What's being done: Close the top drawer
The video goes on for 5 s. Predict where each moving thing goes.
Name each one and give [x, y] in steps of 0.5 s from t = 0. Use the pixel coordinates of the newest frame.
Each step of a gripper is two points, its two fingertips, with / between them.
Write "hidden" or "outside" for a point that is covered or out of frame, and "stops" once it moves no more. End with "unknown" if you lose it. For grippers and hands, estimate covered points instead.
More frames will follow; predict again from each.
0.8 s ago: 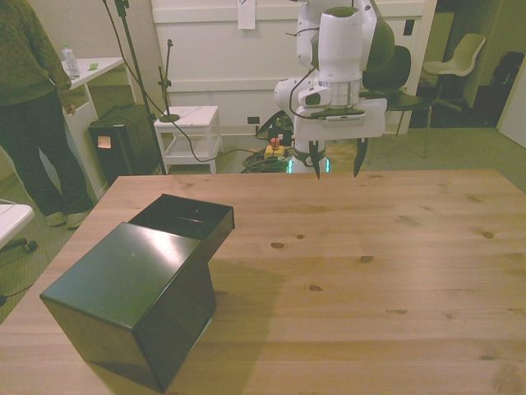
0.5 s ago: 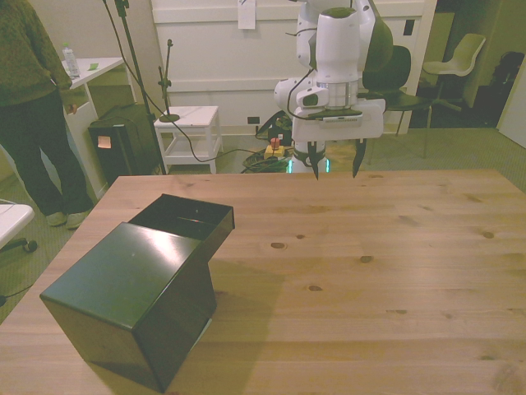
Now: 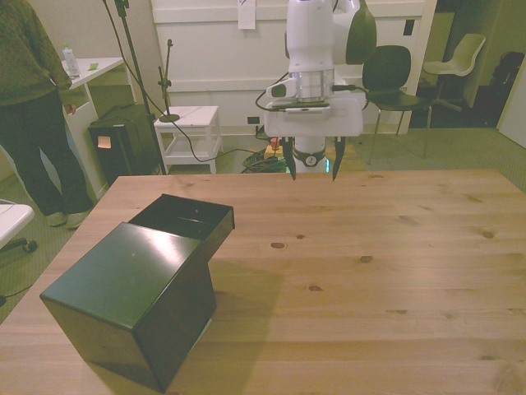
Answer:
black metal drawer: [171, 239] [171, 239] [171, 239] [171, 239] [171, 239] [171, 239] [173, 240] [166, 245] [154, 258] [135, 276] [132, 280]
gripper: [298, 175]/[334, 176] [257, 191]/[291, 196] [221, 195]/[251, 203] [218, 203]/[250, 211] [222, 208]/[237, 213] [222, 215]/[227, 217] [221, 218]/[221, 218] [208, 217]/[208, 217] [196, 222]/[196, 222] [182, 240]/[182, 240] [182, 244]/[182, 244]

